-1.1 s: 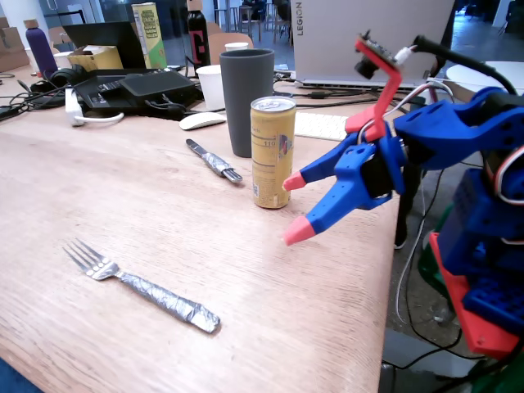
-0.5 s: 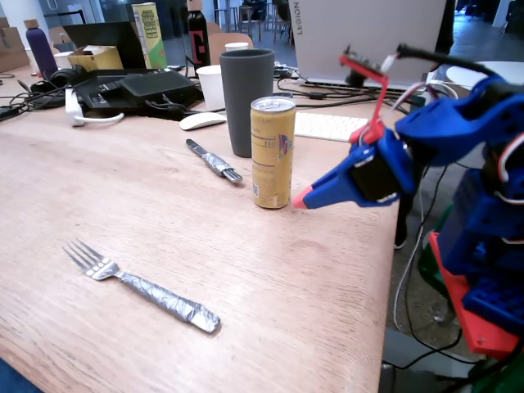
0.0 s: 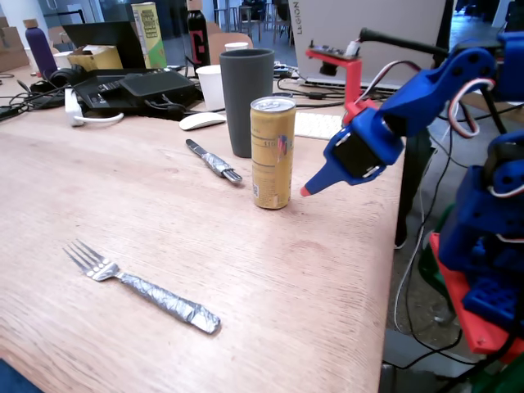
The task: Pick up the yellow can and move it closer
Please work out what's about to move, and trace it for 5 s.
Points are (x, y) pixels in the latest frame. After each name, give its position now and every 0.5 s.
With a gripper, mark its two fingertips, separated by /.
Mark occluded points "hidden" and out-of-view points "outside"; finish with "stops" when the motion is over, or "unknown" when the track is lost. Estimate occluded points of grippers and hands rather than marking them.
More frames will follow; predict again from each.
yellow can: (272, 153) (272, 153) (272, 153) (272, 153) (272, 153) (272, 153) (270, 156) (267, 159) (261, 169) (248, 194) (262, 187)
blue gripper with red tips: (302, 193)/(303, 190) (279, 190)/(280, 186) (291, 135)/(291, 131) (304, 88)/(306, 82) (282, 129)/(295, 112) (261, 169)/(285, 142) (250, 176)/(275, 148) (241, 175)/(265, 149) (230, 184)/(253, 154) (219, 221)/(238, 173) (231, 210)/(250, 165)

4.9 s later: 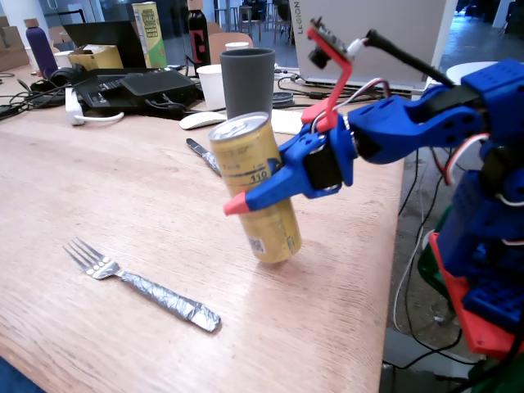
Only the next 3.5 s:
yellow can: (256, 188) (286, 187) (303, 195) (307, 201) stops
blue gripper with red tips: (225, 210)/(245, 165) (254, 206)/(269, 164) (272, 214)/(284, 171) (276, 220)/(287, 177) stops

